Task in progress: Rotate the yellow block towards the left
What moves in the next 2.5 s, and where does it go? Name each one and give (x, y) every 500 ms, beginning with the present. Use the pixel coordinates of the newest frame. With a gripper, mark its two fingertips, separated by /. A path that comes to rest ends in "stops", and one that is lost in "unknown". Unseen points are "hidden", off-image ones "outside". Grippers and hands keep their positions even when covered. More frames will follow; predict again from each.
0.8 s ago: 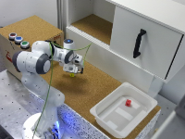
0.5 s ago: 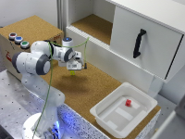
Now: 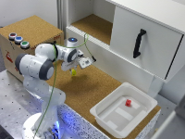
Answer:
gripper: (75, 68)/(72, 70) (74, 69)/(72, 71) (75, 67)/(70, 71) (75, 65)/(65, 68) (72, 66)/(63, 64) (70, 65)/(62, 62)

